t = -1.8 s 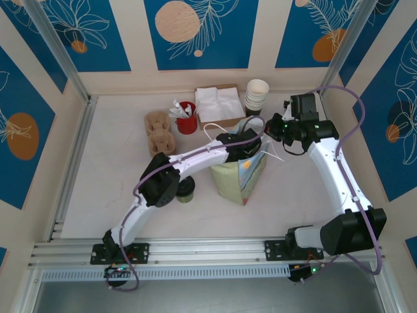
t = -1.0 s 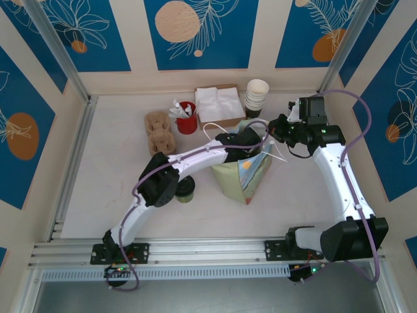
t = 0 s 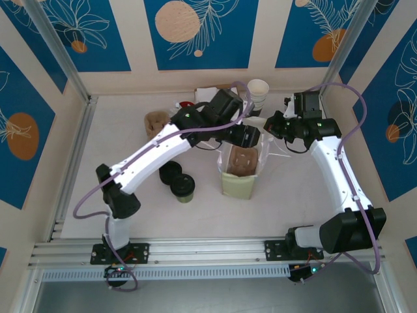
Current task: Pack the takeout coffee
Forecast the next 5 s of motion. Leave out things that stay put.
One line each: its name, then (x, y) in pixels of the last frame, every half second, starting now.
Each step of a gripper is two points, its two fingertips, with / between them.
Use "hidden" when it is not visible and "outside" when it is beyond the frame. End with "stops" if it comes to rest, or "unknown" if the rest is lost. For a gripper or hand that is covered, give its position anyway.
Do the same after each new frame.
green paper bag with handles: (243, 158) (247, 156) (242, 168) (238, 158) (238, 156) stops
brown pulp cup carrier: (242, 167) (240, 163) (237, 171) stops
robot's left gripper: (241, 133)/(256, 138) (205, 117)/(221, 123) (178, 131)/(196, 136) (167, 155)/(192, 163) (166, 171)/(188, 179) (171, 175)/(193, 183) (171, 177)/(192, 184) (172, 181)/(191, 187) (172, 182)/(191, 188) (173, 181)/(192, 187) (175, 181)/(191, 186)
robot's right gripper: (266, 126)/(266, 126) (264, 126)/(264, 126) (258, 133)/(258, 133) (254, 125)/(254, 125) (254, 120)/(259, 123) (257, 107)/(267, 112) (259, 108)/(269, 113) (258, 108)/(268, 113) (260, 108)/(270, 113) (261, 104)/(271, 110) (259, 104)/(267, 109)

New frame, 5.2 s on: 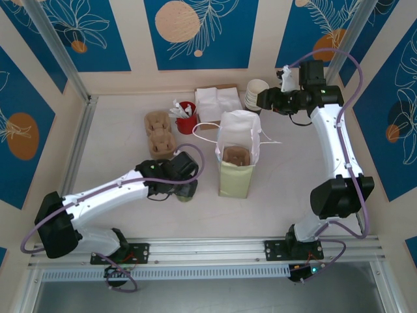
green paper bag with handles: (237, 154) (237, 154) (237, 154) (237, 154) (238, 155) (237, 157) (234, 160) (229, 161) (223, 163) (218, 163) (219, 162)
brown pulp cup carrier: (235, 169) (235, 169) (235, 169) (235, 169) (235, 169) (235, 170) (234, 170) (230, 169) (225, 169) (220, 169) (220, 168)
green coffee cup with black lid: (184, 188) (187, 168) (191, 144) (203, 131) (218, 127) (225, 127) (229, 129) (229, 134) (227, 140) (223, 148) (223, 147)
robot's left gripper: (175, 181)/(191, 186) (176, 161)/(194, 166) (172, 139)/(191, 145) (186, 122)/(205, 129) (203, 121)/(221, 128) (209, 119)/(227, 127) (214, 121)/(231, 129) (218, 126)/(235, 135) (217, 131)/(234, 140) (215, 140)/(231, 150) (216, 137)/(231, 149)
robot's right gripper: (257, 102)/(266, 105) (249, 102)/(257, 99) (243, 110)/(249, 103) (237, 114)/(243, 108) (237, 115)/(239, 112) (236, 119)/(238, 116) (234, 117)/(234, 117) (233, 114)/(234, 114) (231, 119)/(231, 119) (226, 120)/(226, 120) (223, 119)/(223, 119)

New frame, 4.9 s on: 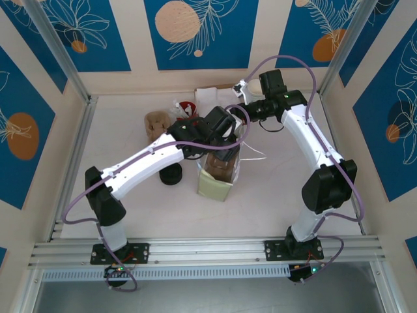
green paper bag with handles: (219, 162) (216, 162) (214, 162) (211, 162) (208, 161) (207, 156) stops
brown pulp cup carrier: (220, 168) (217, 168) (214, 168) (211, 167) (208, 166) (207, 162) (210, 158) stops
robot's left gripper: (217, 138)/(232, 149) (214, 138)/(229, 149) (211, 139)/(226, 149) (205, 143)/(220, 153) (202, 141)/(218, 151) (204, 143)/(220, 153) (204, 143)/(220, 152) (203, 140)/(219, 149) (203, 139)/(219, 148) (202, 140)/(218, 149) (202, 143)/(218, 151)

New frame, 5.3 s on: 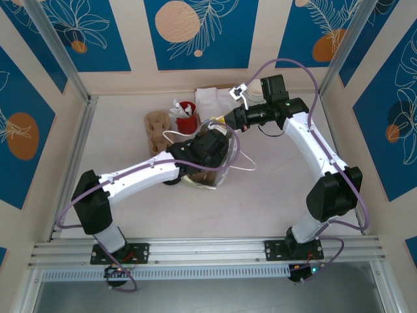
robot's left gripper: (202, 143)/(218, 152) (204, 144)/(220, 153) (204, 147)/(220, 155) (204, 149)/(220, 156) (207, 147)/(222, 153) (209, 145)/(224, 149) (210, 146)/(224, 150) (210, 145)/(225, 149) (208, 143)/(228, 148) stops
robot's right gripper: (218, 123)/(218, 123) (219, 123)/(219, 123) (222, 121)/(224, 119) (237, 102)/(241, 99) (247, 106)/(253, 105) (253, 122)/(259, 122) (252, 128)/(259, 128) (246, 131)/(253, 131) (237, 130)/(247, 132) stops

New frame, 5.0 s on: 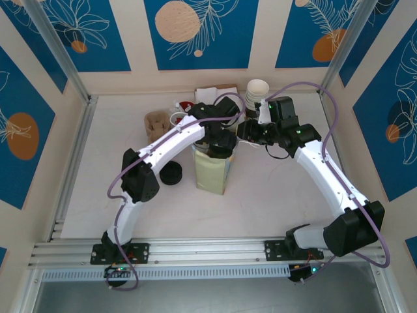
green paper bag with handles: (215, 155) (217, 153) (221, 150) (225, 147) (227, 146) (225, 147) (226, 153) (227, 159) stops
brown pulp cup carrier: hidden hidden hidden hidden (228, 157) (229, 160) (228, 165) (226, 171) stops
green coffee cup with black lid: hidden hidden hidden hidden (225, 141) (227, 144) (226, 151) (226, 158) stops
robot's left gripper: (207, 141)/(228, 145) (206, 140)/(227, 143) (214, 133)/(235, 134) (219, 121)/(239, 121) (191, 95)/(212, 93) (170, 92)/(190, 88) (165, 85)/(185, 81) (164, 80)/(184, 77) (168, 87)/(189, 87) (172, 90)/(190, 91) (188, 93)/(203, 96)
robot's right gripper: (238, 131)/(245, 133) (245, 134)/(246, 134) (246, 131)/(247, 131) (247, 130)/(247, 130) (247, 132)/(247, 132) (244, 129)/(244, 129) (245, 136)/(245, 136) (244, 139)/(247, 142) (250, 131)/(260, 136) (270, 108)/(281, 112) (274, 112)/(285, 116)

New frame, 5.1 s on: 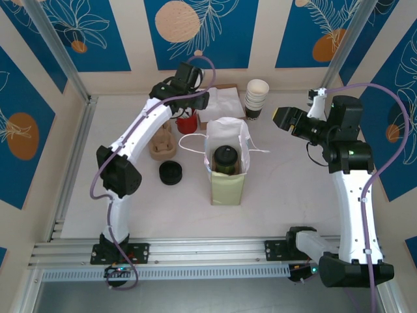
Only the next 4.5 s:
robot's left gripper: (190, 96)/(204, 99) (196, 97)/(206, 100) (197, 103)/(205, 105) (195, 101)/(202, 103) (196, 103)/(201, 105) (198, 99)/(201, 100) (196, 89)/(198, 90) (198, 96)/(205, 98) (197, 101)/(205, 103) (196, 104)/(204, 106)

